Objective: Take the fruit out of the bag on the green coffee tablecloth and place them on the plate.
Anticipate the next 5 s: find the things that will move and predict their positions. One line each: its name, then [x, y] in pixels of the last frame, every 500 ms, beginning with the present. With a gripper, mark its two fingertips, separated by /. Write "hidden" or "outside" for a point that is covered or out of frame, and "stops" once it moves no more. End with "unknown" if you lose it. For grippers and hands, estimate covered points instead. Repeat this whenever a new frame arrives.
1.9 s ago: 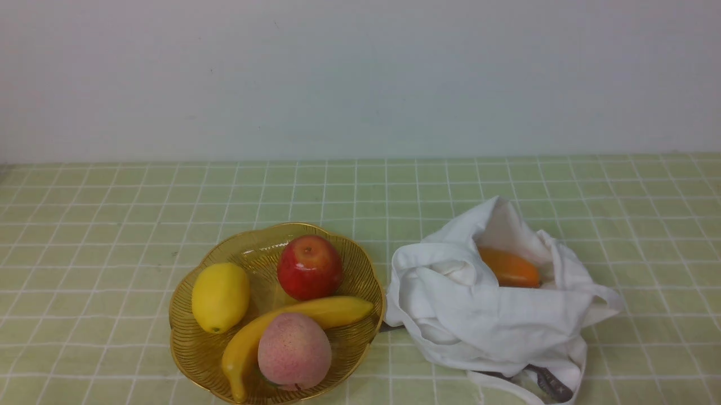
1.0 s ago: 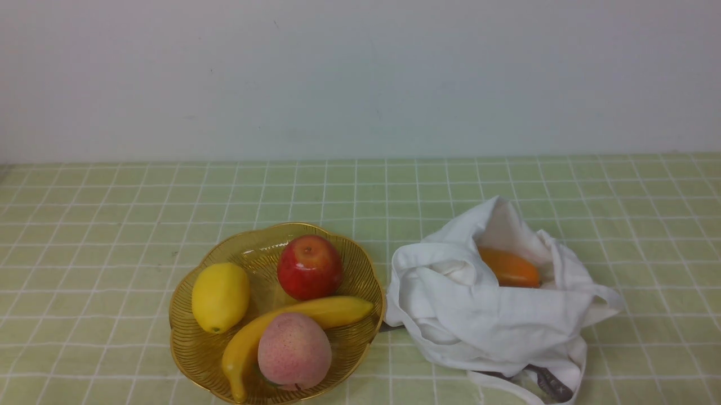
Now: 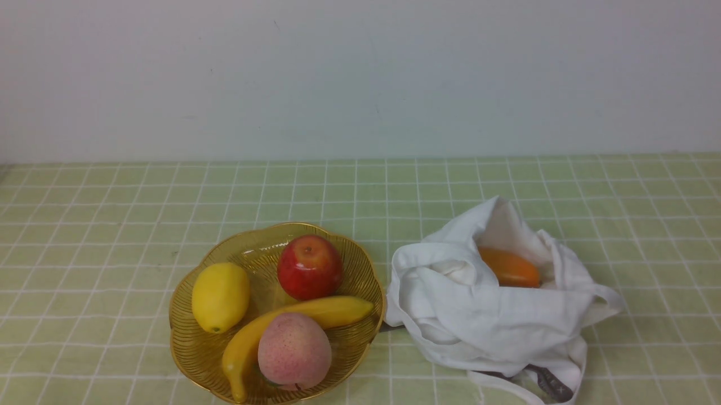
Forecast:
orange mango: [502, 271] [502, 271] [500, 271] [497, 272] [494, 270] [489, 246] [429, 235] [333, 234] [269, 244] [268, 273] [271, 282]
white cloth bag: [498, 295] [498, 295] [496, 296] [493, 298] [488, 301] [485, 296] [484, 292] stops
robot's right gripper: outside outside [525, 233]/[526, 232] [490, 291]/[512, 269] [473, 310]/[495, 274] [486, 294]/[515, 260] [507, 272]/[540, 235] [402, 225]/[436, 186] [278, 292]/[309, 249] [278, 311]/[307, 272] [274, 305]/[308, 264]

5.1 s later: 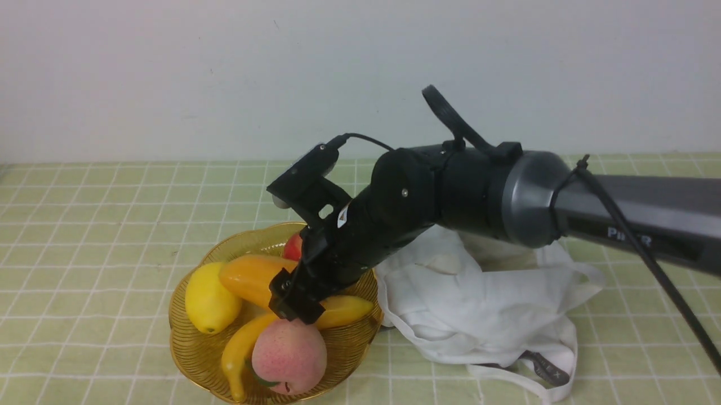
robot's right gripper: [279, 308]/[314, 267] [338, 258]/[363, 231] [629, 83]/[629, 82] outside outside outside outside outside outside stops

